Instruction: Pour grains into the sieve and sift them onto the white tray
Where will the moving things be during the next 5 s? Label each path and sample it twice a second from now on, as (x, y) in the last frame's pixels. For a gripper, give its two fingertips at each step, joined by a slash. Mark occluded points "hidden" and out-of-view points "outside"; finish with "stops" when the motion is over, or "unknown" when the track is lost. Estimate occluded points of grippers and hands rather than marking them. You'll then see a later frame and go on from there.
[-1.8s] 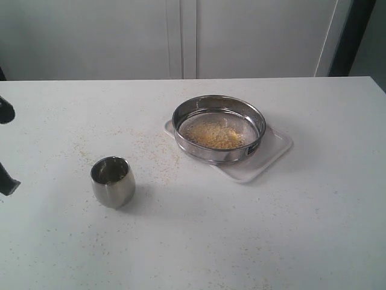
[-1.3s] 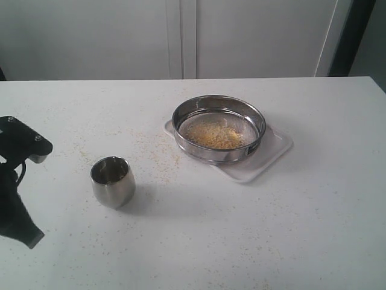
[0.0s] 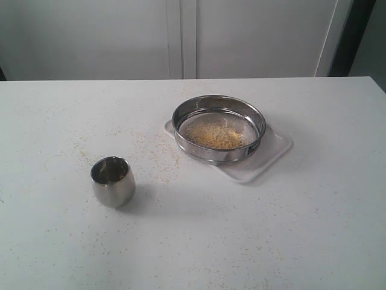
robot's right gripper: outside outside outside outside outside outside outside outside outside outside (367, 85)/(367, 85)

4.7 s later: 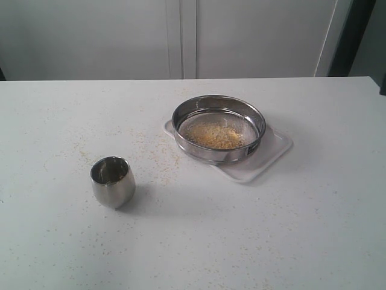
round metal sieve: (218, 129) (218, 129) (218, 129) (218, 129) (218, 129) (218, 129) (218, 129) (218, 125) (223, 112) (227, 111) (232, 124)
robot's right gripper: outside (345, 97)/(345, 97) (312, 120)/(312, 120) (268, 121)/(268, 121) (262, 131)/(266, 133) (254, 141)/(265, 148) (252, 148)/(260, 153) (252, 144)/(257, 148) (254, 121)/(259, 125) (263, 129)/(269, 133) (266, 121)/(270, 124)

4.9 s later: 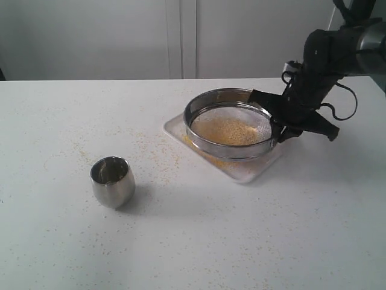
round metal sieve: (232, 124) (233, 121) (225, 106) (224, 113) (224, 130) (227, 121) (230, 105) (232, 94) (226, 99) (218, 100) (228, 111)
robot's right gripper: (273, 136)/(278, 139) (276, 136)/(281, 139) (264, 136)/(269, 139) (262, 129)/(266, 132) (260, 144)/(265, 147) (266, 143)/(270, 147) (260, 122)/(264, 126) (265, 121)/(269, 124) (272, 135)/(276, 138) (272, 137)/(276, 141) (264, 121)/(267, 125)

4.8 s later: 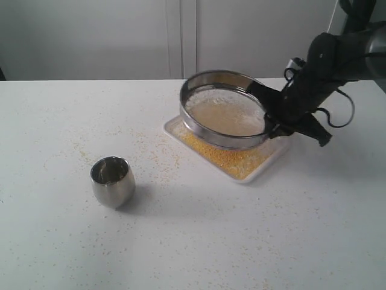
round metal sieve: (227, 109) (230, 113) (218, 99) (224, 99) (230, 100) (231, 107) (233, 114) (231, 98) (230, 98) (230, 98) (231, 108)
robot's right gripper: (267, 133)/(272, 136) (283, 145)/(288, 148) (256, 123)/(260, 126) (275, 133)/(279, 135) (262, 126)/(266, 129) (278, 134)/(282, 136) (269, 121)/(273, 124) (260, 123)/(264, 126) (270, 133)/(275, 135) (271, 130)/(276, 132) (269, 119)/(273, 122)

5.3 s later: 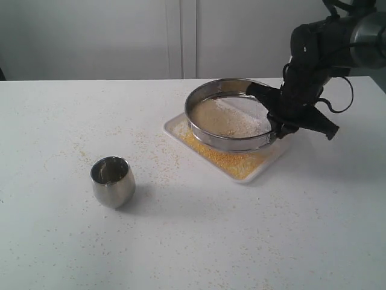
round metal sieve: (232, 116) (224, 105) (218, 100) (223, 121) (225, 115) (227, 122) (232, 145) (230, 170) (204, 192) (189, 198) (174, 203)
small steel cup: (113, 182) (113, 182) (113, 182) (113, 182) (113, 182) (113, 182) (113, 182) (113, 182) (112, 181) (108, 179) (103, 176)
robot's right gripper: (274, 132)/(279, 134) (267, 123)/(272, 126) (254, 118)/(258, 121) (263, 124)/(267, 127) (265, 128)/(270, 131) (274, 130)/(280, 132) (287, 149)/(293, 151) (282, 175)/(287, 176) (253, 193)/(258, 194) (229, 208)/(234, 209) (223, 207)/(228, 208)

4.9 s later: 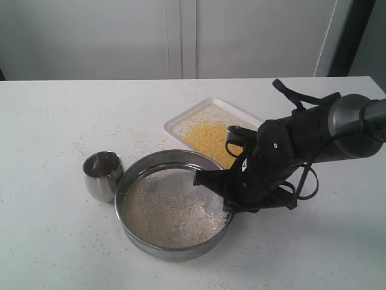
round metal sieve: (175, 204) (172, 197) stops
robot's right gripper: (224, 208)/(229, 210) (221, 202)/(225, 204) (211, 197)/(233, 205) (219, 181)/(236, 187) (237, 179)/(237, 179) (259, 160)/(259, 160) (307, 139)/(307, 139) (343, 134)/(343, 134) (347, 117)/(347, 117) (357, 122)/(357, 122) outside

